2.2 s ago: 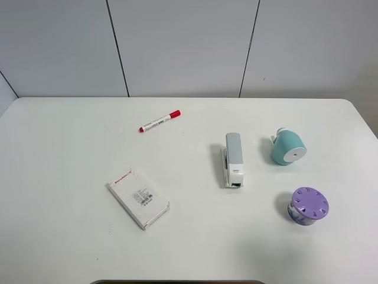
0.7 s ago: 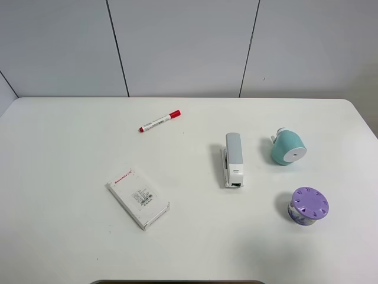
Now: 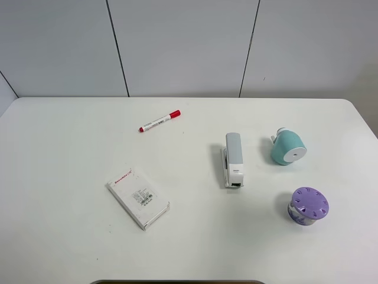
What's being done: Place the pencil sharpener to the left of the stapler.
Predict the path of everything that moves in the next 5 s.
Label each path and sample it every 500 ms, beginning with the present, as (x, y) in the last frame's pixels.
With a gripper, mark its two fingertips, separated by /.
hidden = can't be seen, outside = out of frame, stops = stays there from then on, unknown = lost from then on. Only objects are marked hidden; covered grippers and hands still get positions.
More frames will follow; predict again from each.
black robot gripper: outside outside (339, 109)/(377, 109) (317, 101)/(365, 100) (289, 121)/(329, 120) (281, 135)/(320, 134) (275, 142)/(314, 140) (271, 149)/(309, 147) (268, 159)/(305, 155) (268, 160)/(303, 156) (271, 160)/(301, 155)

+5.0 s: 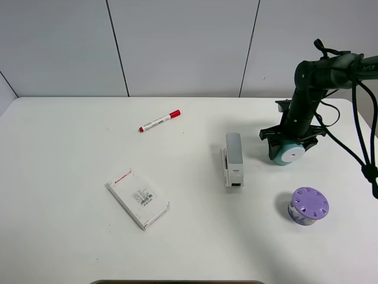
teal pencil sharpener: (288, 147) (288, 147) (289, 144) (292, 122) (288, 103) (247, 106) (210, 112) (200, 133) (194, 148) (192, 157) (190, 161)
black robot gripper: (272, 160)/(301, 155) (272, 160)/(301, 155) (273, 157)/(302, 152) (273, 135)/(306, 130) (268, 115)/(302, 110) (227, 121)/(261, 112) (191, 133)/(223, 120) (184, 154)/(214, 140) (181, 168)/(208, 154) (180, 176)/(206, 162) (179, 180)/(204, 165)

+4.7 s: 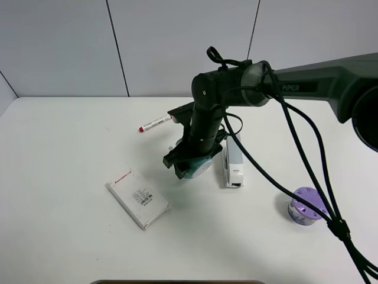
teal pencil sharpener: (191, 159) (190, 162) (188, 162) (187, 160) (186, 159) (186, 159) (185, 159) (183, 159) stops
black robot gripper: (180, 179)/(206, 164) (178, 181)/(204, 166) (177, 181)/(202, 166) (176, 179)/(201, 164) (175, 178)/(200, 162) (174, 177)/(200, 162) (174, 177)/(200, 162) (172, 178)/(200, 163) (173, 181)/(201, 165) (173, 172)/(202, 157) (179, 150)/(212, 133)

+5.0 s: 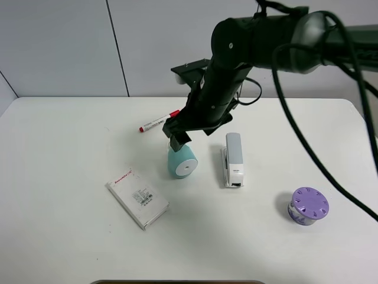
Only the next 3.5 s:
black robot gripper: (175, 152)/(208, 135) (216, 127)/(256, 106) (271, 72)/(325, 60) outside outside outside outside outside

